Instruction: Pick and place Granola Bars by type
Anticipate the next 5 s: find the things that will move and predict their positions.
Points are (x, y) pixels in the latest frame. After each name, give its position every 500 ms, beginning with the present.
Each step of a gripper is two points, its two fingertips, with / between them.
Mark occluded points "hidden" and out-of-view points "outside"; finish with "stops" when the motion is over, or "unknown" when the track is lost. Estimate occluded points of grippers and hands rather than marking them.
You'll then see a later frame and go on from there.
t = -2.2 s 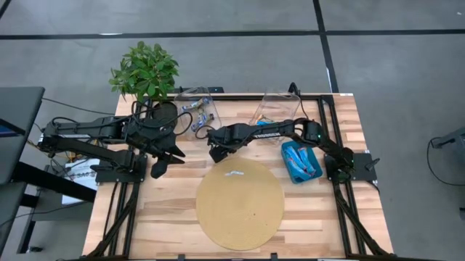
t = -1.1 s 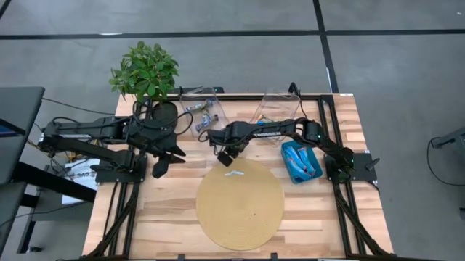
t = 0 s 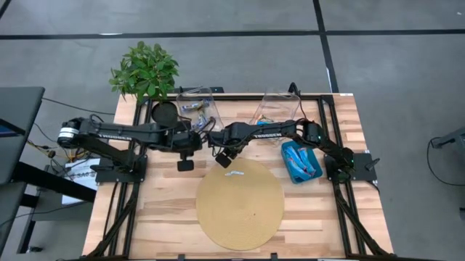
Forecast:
robot's left gripper: (196, 146)/(196, 149) (186, 147)/(186, 148) (181, 144)/(181, 144) (181, 143)/(181, 143) (183, 142)/(183, 142) (183, 142)/(183, 142) (185, 143)/(185, 143) (185, 143)/(185, 143) (187, 141)/(187, 141) stops
robot's right gripper: (233, 153)/(235, 150) (233, 153)/(235, 150) (240, 154)/(242, 151) (248, 128)/(250, 126) (262, 120)/(265, 119) (262, 122)/(265, 121) (265, 118)/(268, 119) (259, 117)/(270, 117) (237, 128)/(246, 118) (272, 150)/(276, 138) (294, 162)/(293, 151)

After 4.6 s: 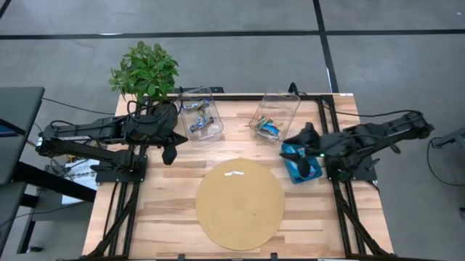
robot's left gripper: (188, 140)/(188, 140) (188, 140)/(188, 140) (188, 140)/(188, 140) (188, 140)/(188, 140) (188, 140)/(188, 140) (187, 140)/(187, 140) (187, 138)/(187, 138) (185, 150)/(185, 150) (179, 163)/(179, 163) (181, 159)/(181, 159) (182, 159)/(182, 159)
robot's right gripper: (278, 153)/(281, 141) (297, 164)/(295, 154) (310, 167)/(302, 156) (311, 170)/(304, 158) (306, 174)/(298, 162) (299, 181)/(293, 169) stops

